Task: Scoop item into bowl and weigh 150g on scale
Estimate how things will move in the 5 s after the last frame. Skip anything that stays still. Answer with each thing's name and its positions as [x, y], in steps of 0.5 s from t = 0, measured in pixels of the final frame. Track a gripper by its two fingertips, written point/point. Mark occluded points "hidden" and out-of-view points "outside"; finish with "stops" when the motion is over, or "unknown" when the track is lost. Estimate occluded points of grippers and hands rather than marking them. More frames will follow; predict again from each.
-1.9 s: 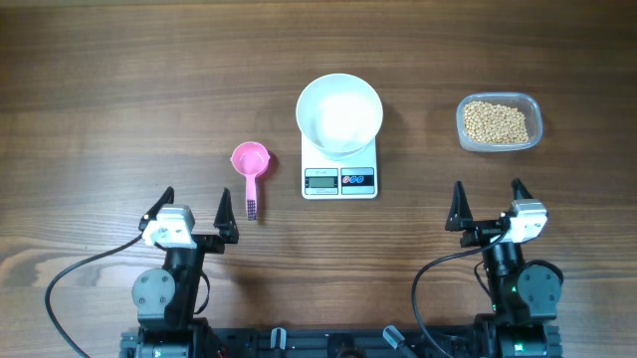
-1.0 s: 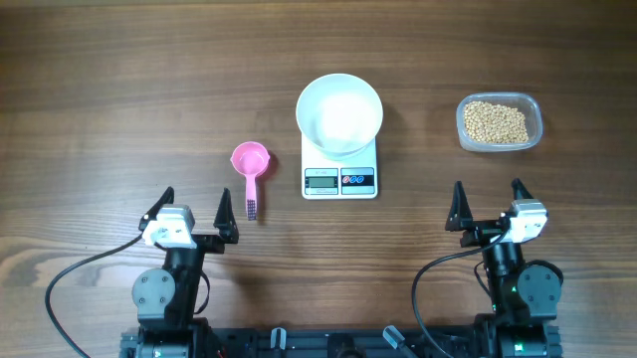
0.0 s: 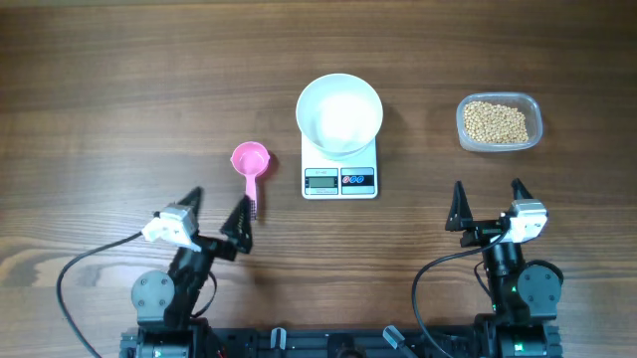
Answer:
pink measuring scoop: [251, 169] [251, 169] [251, 169] [251, 169] [251, 169] [251, 169] [249, 163] [272, 135] [295, 106] [319, 84] [349, 84]
robot's left gripper: [200, 188]/[245, 197] [195, 180]/[242, 187] [218, 204]/[256, 179] [234, 198]/[266, 182] [244, 192]/[266, 182] [247, 187]/[263, 181] [257, 183]/[257, 183] [280, 147]/[280, 147] [277, 124]/[277, 124] [347, 107]/[347, 107] [374, 94]/[374, 94]
robot's right gripper: [458, 183]/[512, 180] [458, 183]/[512, 180] [458, 183]/[512, 180] [458, 183]/[512, 180] [458, 183]/[512, 180] [458, 183]/[512, 180] [458, 183]/[512, 180] [458, 183]/[512, 180] [451, 188]/[472, 175] [444, 152]/[449, 153] [419, 136]/[407, 148]

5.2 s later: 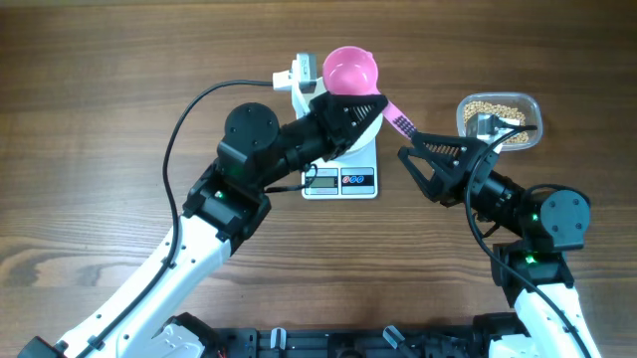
pink measuring scoop: [360, 85] [364, 97] [369, 102] [369, 102] [369, 103] [373, 106] [392, 106] [411, 107] [438, 128] [450, 147] [461, 136]
robot's left gripper: [384, 101]/[384, 101] [393, 118]/[393, 118] [393, 118]/[393, 118] [393, 118]/[393, 118] [393, 118]/[393, 118] [392, 121]/[392, 121] [378, 135]/[404, 113] [306, 150]/[343, 136] [293, 178]/[293, 178] [336, 194]/[336, 194] [348, 188]/[348, 188]
robot's right gripper: [414, 138]/[402, 150] [412, 140]/[404, 148] [407, 139]/[403, 144] [407, 138]/[404, 142] [407, 139]/[404, 142] [407, 139]/[405, 141] [408, 136]/[408, 136] [427, 129]/[427, 129] [453, 156]/[453, 156] [462, 171]/[463, 171] [475, 150]/[476, 150]

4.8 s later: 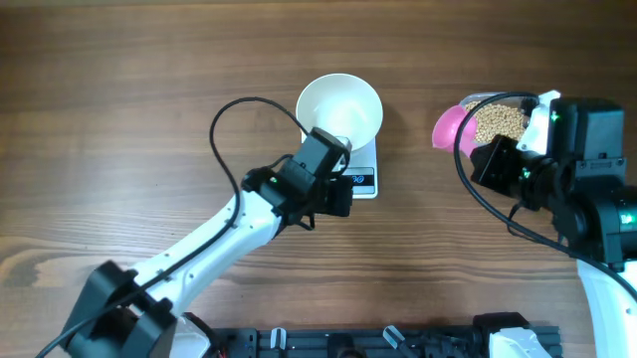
robot's left gripper: [347, 194]/[347, 194] [349, 183]/[349, 183] [347, 177]/[347, 177] stops

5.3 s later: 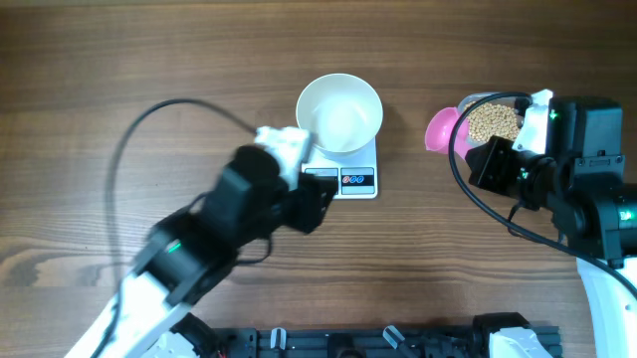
pink measuring scoop: [455, 140] [475, 120] [492, 103] [486, 107] [473, 125] [484, 113] [496, 100] [503, 90] [506, 86] [518, 90] [518, 92]
robot's left gripper: [319, 178]/[337, 183] [225, 174]/[280, 177] [225, 174]/[281, 176] [225, 175]/[281, 176] [225, 175]/[281, 176] [225, 175]/[281, 176] [225, 175]/[281, 176] [225, 175]/[281, 176] [225, 175]/[281, 176] [226, 171]/[282, 174] [236, 163]/[284, 175]
robot's right gripper: [470, 155]/[470, 155] [476, 127]/[477, 127] [501, 124]/[502, 124] [496, 122]/[497, 122] [479, 140]/[480, 140] [472, 140]/[472, 141] [498, 115]/[498, 115] [508, 111]/[508, 112] [508, 107]/[508, 108] [526, 106]/[526, 107] [526, 107]/[526, 107]

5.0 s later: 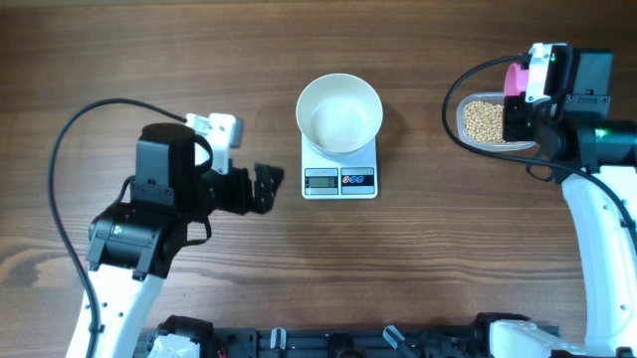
pink measuring scoop: [518, 92] [518, 92] [518, 92] [518, 92] [518, 92] [523, 94] [529, 96] [535, 99] [525, 110] [513, 119] [507, 121]
robot's left gripper: [236, 163]/[284, 175] [262, 166]/[307, 190] [266, 165]/[313, 186] [267, 166]/[314, 187] [266, 165]/[313, 186] [267, 167]/[316, 187] [267, 160]/[317, 179] stops
robot's right gripper: [526, 107]/[526, 107] [526, 107]/[526, 107] [526, 107]/[526, 107] [526, 107]/[526, 107] [526, 107]/[526, 107] [525, 108]/[526, 108] [525, 108]/[526, 108] [541, 113]/[541, 113] [531, 118]/[531, 118] [521, 126]/[521, 126] [508, 132]/[508, 132]

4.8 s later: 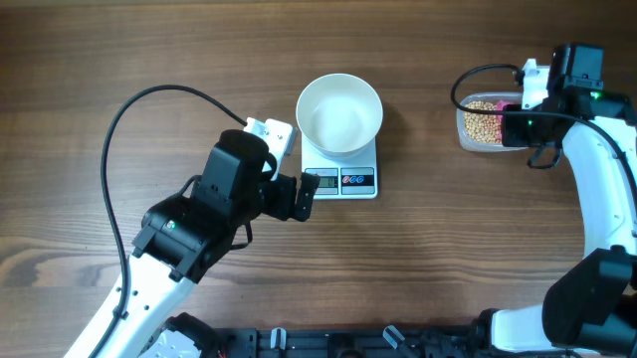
pink measuring scoop: [509, 120] [505, 121] [497, 122] [498, 123] [500, 123] [501, 124] [501, 124] [503, 122] [505, 124] [514, 119] [511, 105]
robot's right gripper: [512, 130]/[513, 130] [503, 133]/[503, 133] [494, 134]/[494, 134] [506, 138]/[507, 138] [506, 136]/[506, 136] [505, 143]/[506, 143] [509, 142]/[509, 143] [516, 140]/[516, 140] [522, 144]/[522, 144] [533, 142]/[533, 142] [530, 133]/[530, 134]

